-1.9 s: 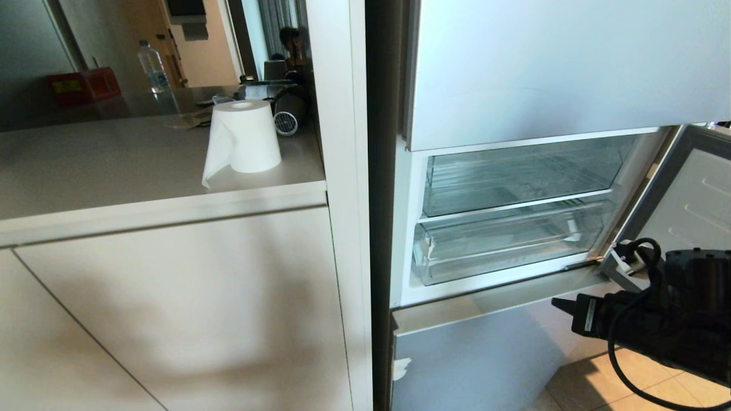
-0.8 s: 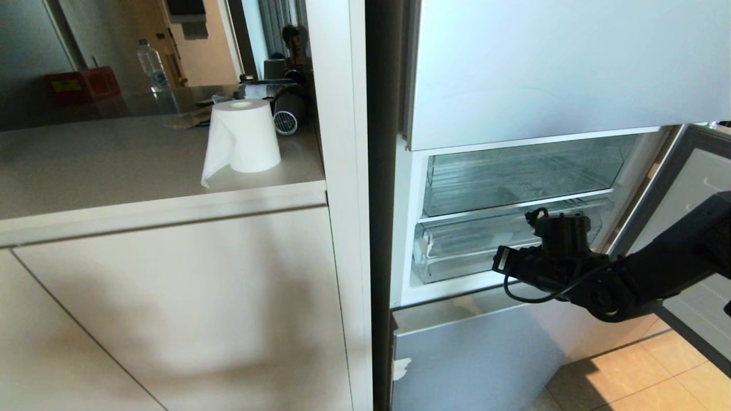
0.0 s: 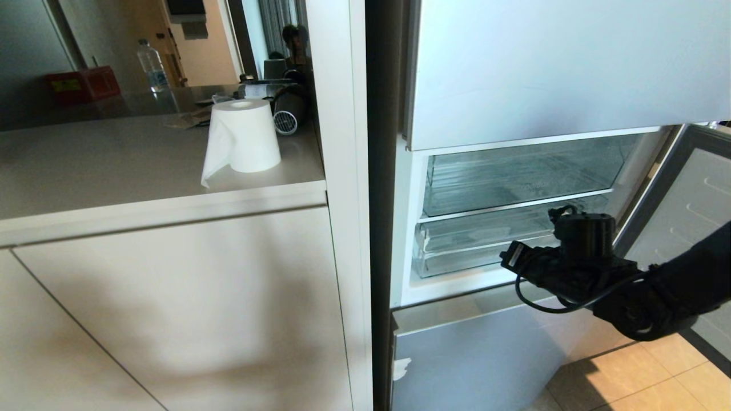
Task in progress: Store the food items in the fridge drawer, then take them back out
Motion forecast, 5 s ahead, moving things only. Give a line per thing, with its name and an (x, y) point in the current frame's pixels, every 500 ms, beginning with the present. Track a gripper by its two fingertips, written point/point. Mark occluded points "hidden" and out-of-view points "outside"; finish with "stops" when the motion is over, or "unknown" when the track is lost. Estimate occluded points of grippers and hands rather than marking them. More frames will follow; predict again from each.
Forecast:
clear plastic fridge drawer: (506, 236) (506, 236) (506, 236) (506, 236) (506, 236) (474, 233) (428, 229) (349, 228) (340, 229) stops
silver fridge door: (685, 237) (685, 237) (685, 237) (685, 237) (685, 237) (668, 234) (644, 231) (599, 229) (591, 228) stops
right gripper: (500, 253)/(503, 257) (560, 288)/(562, 291) (668, 381)/(670, 386) outside outside outside outside outside outside outside outside

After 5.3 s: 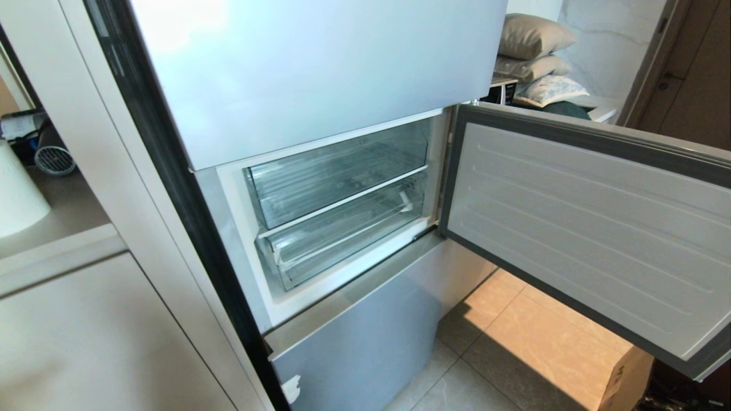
silver fridge door: (591, 228) (591, 228) (591, 228) (590, 239) (586, 258) (577, 273) (557, 280) (504, 282) (392, 268) (378, 261) (365, 249)
right gripper: outside outside outside outside outside outside (643, 236)/(645, 241) (540, 216)/(541, 220) (430, 208)/(430, 211) (409, 213)/(409, 216) (393, 200)/(393, 203)

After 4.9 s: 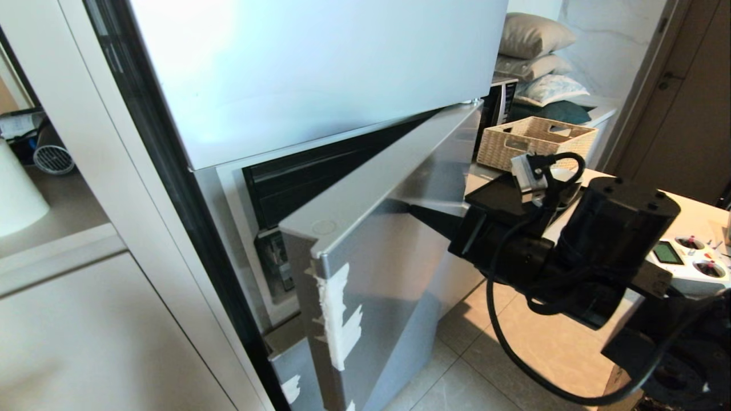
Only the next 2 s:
silver fridge door: (375, 259) (345, 227) (340, 218) stops
right gripper: (407, 205)/(407, 209) (369, 191)/(369, 195) (388, 205)/(388, 208) (556, 251)/(555, 257) outside

